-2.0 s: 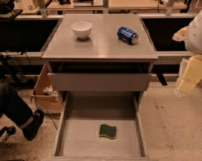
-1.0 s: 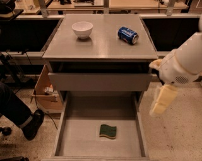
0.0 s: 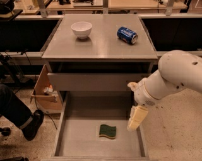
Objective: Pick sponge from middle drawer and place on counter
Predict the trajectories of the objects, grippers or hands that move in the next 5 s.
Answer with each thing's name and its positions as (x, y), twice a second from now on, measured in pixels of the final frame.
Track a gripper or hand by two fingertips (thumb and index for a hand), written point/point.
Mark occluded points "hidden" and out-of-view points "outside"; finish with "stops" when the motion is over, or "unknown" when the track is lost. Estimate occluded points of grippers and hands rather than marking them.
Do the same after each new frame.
green and yellow sponge: (108, 131) (108, 131) (108, 131) (108, 131) (108, 131) (108, 131) (108, 131) (108, 131) (107, 132) (106, 135) (106, 137)
robot gripper with yellow fingers: (130, 130)/(128, 85) (120, 135)/(120, 94) (107, 140)/(109, 103) (102, 144)/(104, 109) (100, 145)/(103, 109) (98, 144)/(103, 111) (98, 143)/(104, 113) (99, 146)/(105, 117) (98, 145)/(105, 123) (98, 141)/(103, 126) (98, 141)/(102, 127)
human hand: outside outside outside outside outside outside (1, 138)/(2, 129) (1, 144)/(4, 134) (1, 147)/(6, 136) outside outside

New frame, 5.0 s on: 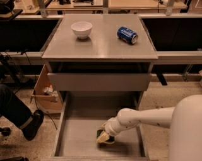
green and yellow sponge: (106, 137) (107, 130) (108, 123) (106, 117) (104, 103) (106, 89) (109, 78) (107, 73) (100, 59) (95, 51) (93, 49)
robot gripper with yellow fingers: (98, 141)/(102, 127) (99, 135)/(102, 121) (99, 128)/(102, 115) (97, 122)/(99, 109) (94, 109)/(97, 95) (95, 96)/(98, 80) (97, 85)/(101, 69) (95, 80)/(98, 64) (88, 66)/(92, 51) (85, 58)/(88, 43) (83, 55)/(85, 40)

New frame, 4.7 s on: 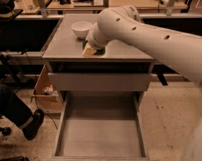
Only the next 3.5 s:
green and yellow sponge: (94, 49) (92, 49) (91, 49) stops
robot gripper with yellow fingers: (84, 55)/(86, 40) (83, 55)/(85, 41) (81, 55)/(84, 41) (80, 55)/(83, 36) (78, 55)/(83, 31) (79, 59)/(87, 24) (82, 58)/(91, 23) (102, 53)/(112, 17)

